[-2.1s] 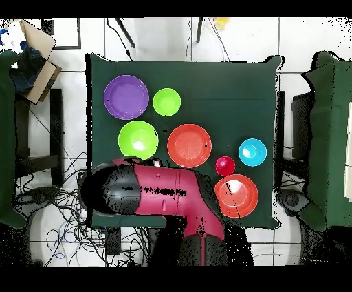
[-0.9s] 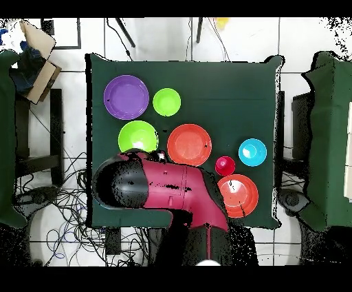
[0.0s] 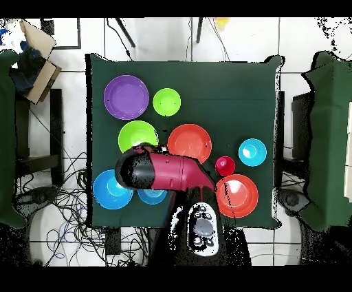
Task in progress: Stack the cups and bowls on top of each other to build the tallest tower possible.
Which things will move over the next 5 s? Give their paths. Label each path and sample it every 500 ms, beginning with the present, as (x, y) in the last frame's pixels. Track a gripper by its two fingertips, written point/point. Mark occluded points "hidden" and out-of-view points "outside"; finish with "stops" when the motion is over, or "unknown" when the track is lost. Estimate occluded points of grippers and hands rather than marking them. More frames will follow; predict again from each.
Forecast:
large green bowl: (138, 140) (138, 140) (138, 140) (140, 143) (142, 147) (141, 145) (136, 139) stops
gripper: (148, 146)/(160, 146) (149, 149)/(160, 149) (148, 156)/(158, 155) (149, 159)/(159, 158) (150, 162)/(160, 161) (152, 154)/(162, 154) (153, 144)/(165, 143) (147, 137)/(159, 136) (142, 124)/(153, 122) (145, 118)/(155, 117) (146, 117)/(156, 117)

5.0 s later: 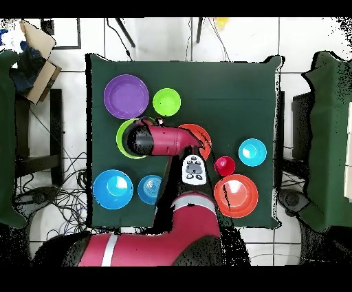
large green bowl: (136, 139) (142, 133) (143, 131) (142, 140) (143, 145) (144, 144) (145, 143) (147, 142) stops
gripper: (146, 119)/(157, 118) (143, 113)/(153, 112) (142, 113)/(152, 112) (142, 112)/(153, 111) (143, 111)/(154, 110) (146, 122)/(157, 121) (149, 136)/(159, 135) (153, 139)/(163, 137) (154, 141)/(164, 139) stops

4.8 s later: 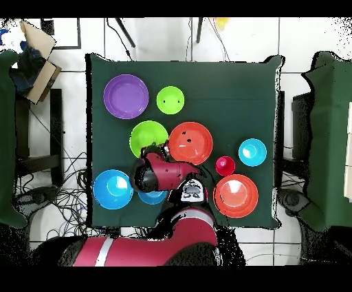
large green bowl: (149, 140) (142, 139) (142, 139) (145, 141) (146, 150) (145, 152) (144, 151) (142, 145) (140, 146) (135, 128) (151, 110)
gripper: (154, 142)/(163, 140) (150, 143)/(159, 141) (150, 143)/(160, 141) (154, 149)/(164, 147) (155, 149)/(164, 147) (157, 146)/(163, 144) (157, 146)/(163, 144) (158, 144)/(159, 144) (159, 142)/(159, 142) (158, 124)/(158, 124) (173, 103)/(173, 103)

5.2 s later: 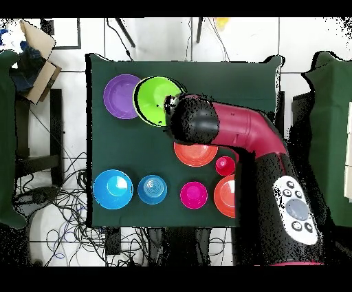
large green bowl: (159, 101) (169, 99) (178, 97) (186, 107) (196, 132) (204, 149) (200, 150) stops
gripper: (183, 97)/(183, 97) (194, 95)/(194, 95) (203, 91)/(203, 91) (210, 101)/(210, 101) (212, 127)/(215, 126) (201, 139)/(213, 136) (187, 136)/(199, 132) (160, 132)/(171, 127) (146, 123)/(157, 118) (141, 98)/(153, 94) (140, 80)/(153, 76)

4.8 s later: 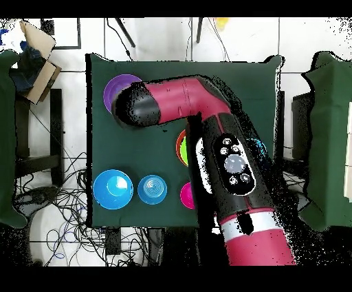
purple bowl: (127, 96) (127, 96) (127, 96) (127, 97) (128, 98) (131, 104) (133, 105) (135, 106) (141, 105) (146, 100) (146, 101)
small green cup: hidden (171, 100) hidden (171, 100) (172, 99) (178, 98) (180, 97) (181, 97) (179, 95) (191, 93) (189, 98)
gripper: (140, 87)/(152, 83) (142, 79)/(154, 75) (145, 85)/(156, 83) (140, 101)/(150, 98) (145, 106)/(155, 103) (149, 102)/(159, 100) (152, 103)/(162, 100) (153, 100)/(162, 98) (153, 98)/(163, 95) (160, 100)/(160, 100) (160, 99)/(160, 99)

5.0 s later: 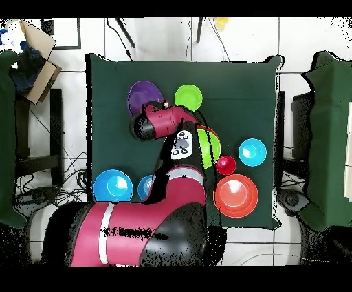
purple bowl: (146, 101) (140, 102) (139, 104) (139, 105) (139, 105) (139, 105) (139, 105) (139, 105) (140, 103) (140, 99) (147, 95)
gripper: (160, 99)/(160, 99) (155, 98)/(165, 96) (157, 92)/(167, 91) (163, 87)/(163, 87) (157, 87)/(168, 86) (157, 88)/(167, 87) (156, 95)/(167, 94) (155, 102)/(165, 101) (158, 100)/(160, 100) (157, 95)/(158, 95) (169, 92)/(169, 92)

